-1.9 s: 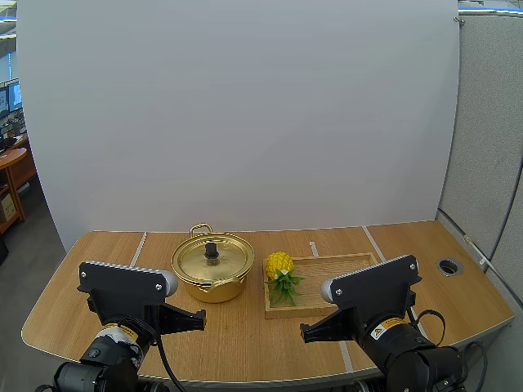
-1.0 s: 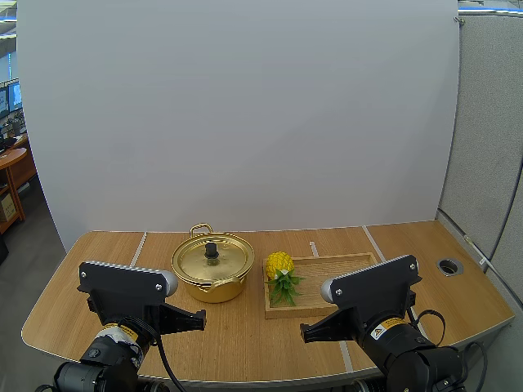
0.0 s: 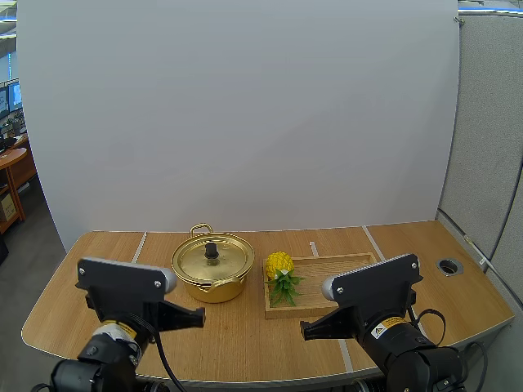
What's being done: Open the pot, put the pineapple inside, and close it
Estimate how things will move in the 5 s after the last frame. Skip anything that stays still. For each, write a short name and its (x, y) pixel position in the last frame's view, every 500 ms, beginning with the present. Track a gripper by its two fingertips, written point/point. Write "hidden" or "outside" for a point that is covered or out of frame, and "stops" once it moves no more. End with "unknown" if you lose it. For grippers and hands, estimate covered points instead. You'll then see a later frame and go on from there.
left gripper: (157, 287)/(152, 287) (136, 233)/(131, 232) (133, 212)/(127, 212) (139, 202)/(134, 201) (158, 209)/(153, 208) (177, 222)/(156, 217) (186, 233)/(157, 220) (193, 228)/(171, 214) (205, 230)/(186, 216) (218, 241)/(197, 228) (221, 253)/(201, 241)
right gripper: (344, 294)/(349, 292) (351, 249)/(356, 247) (342, 239)/(348, 237) (336, 238)/(342, 237) (325, 261)/(331, 260) (310, 276)/(334, 271) (304, 278)/(340, 270) stops

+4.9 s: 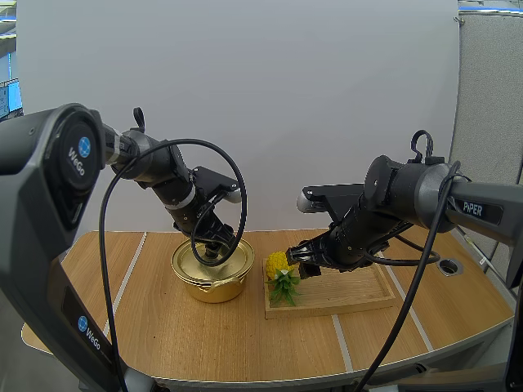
gold pot lid with black knob: (212, 257) (212, 257) (211, 256) (192, 129) (181, 53) hidden hidden hidden hidden hidden hidden
left gripper: (221, 252)/(201, 240) (221, 256)/(202, 245) (214, 253)/(206, 247) (197, 127)/(187, 122) (187, 51)/(175, 47) outside outside outside outside outside outside
right gripper: (303, 278)/(339, 270) (303, 278)/(339, 270) (303, 278)/(339, 270) (303, 278)/(339, 270) (301, 271)/(337, 265) (297, 256)/(333, 252) (293, 240)/(329, 238) (287, 233)/(323, 233) (273, 246)/(309, 243) (265, 253)/(300, 249) (265, 261)/(298, 257)

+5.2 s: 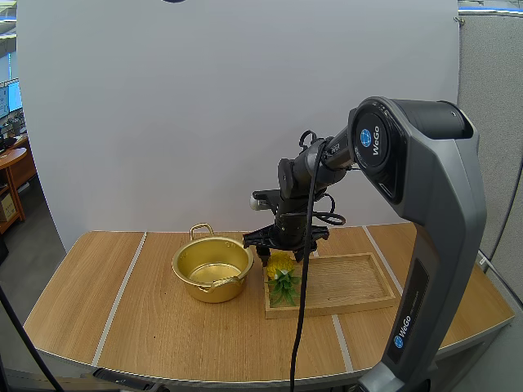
toy pineapple: (282, 276) (273, 260) (263, 244) (254, 229) (223, 229) (219, 247) (217, 259) (216, 264) stops
right gripper: (266, 266)/(298, 261) (255, 251)/(287, 246) (244, 236)/(275, 230) (234, 221)/(263, 215) (202, 223)/(230, 215) (199, 243)/(226, 234) (199, 257)/(226, 248) (199, 266)/(227, 255) (195, 257)/(228, 243) (208, 236)/(242, 221) (247, 230)/(286, 213)

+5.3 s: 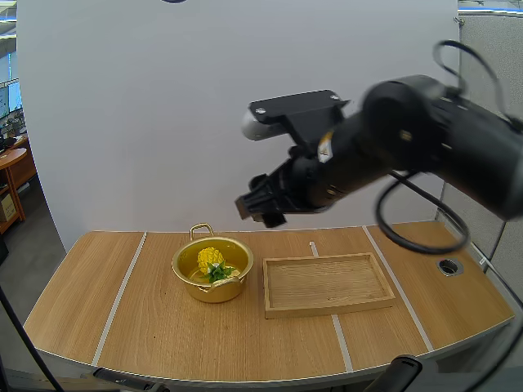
gold pot lid with black knob: hidden hidden hidden hidden hidden hidden hidden (203, 186) (205, 202) (207, 230) (210, 253)
left gripper: outside outside outside outside outside outside outside (208, 181)/(198, 176) (210, 198)/(200, 192) (212, 226)/(203, 220) (214, 249)/(205, 243)
right gripper: (270, 226)/(313, 208) (305, 285)/(353, 264) (315, 311)/(358, 287) (315, 296)/(345, 280) (315, 281)/(332, 272) (315, 269)/(321, 266) stops

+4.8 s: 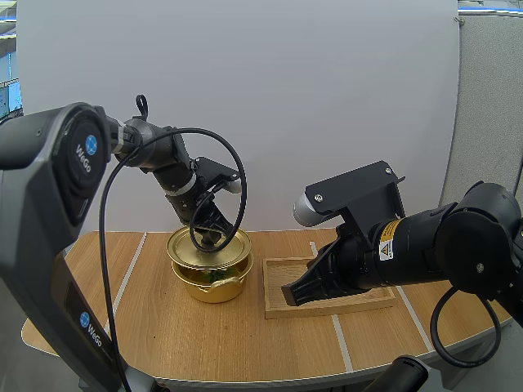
gold pot lid with black knob: (208, 246) (212, 255) stops
left gripper: (213, 243)/(204, 237) (216, 251)/(207, 245) (219, 254)/(206, 246) (222, 256)/(202, 245) (222, 247)/(201, 234) (194, 186)/(167, 167) (171, 151)/(127, 128) (157, 148)/(116, 131) (138, 183)/(128, 179) (129, 197)/(121, 194) (123, 211)/(115, 209)
right gripper: (315, 269)/(321, 266) (315, 269)/(322, 267) (315, 269)/(322, 267) (315, 269)/(322, 267) (315, 269)/(322, 267) (317, 267)/(324, 264) (326, 257)/(333, 255) (343, 246)/(350, 244) (365, 236)/(372, 234) (382, 223)/(389, 222) (383, 216)/(390, 216)

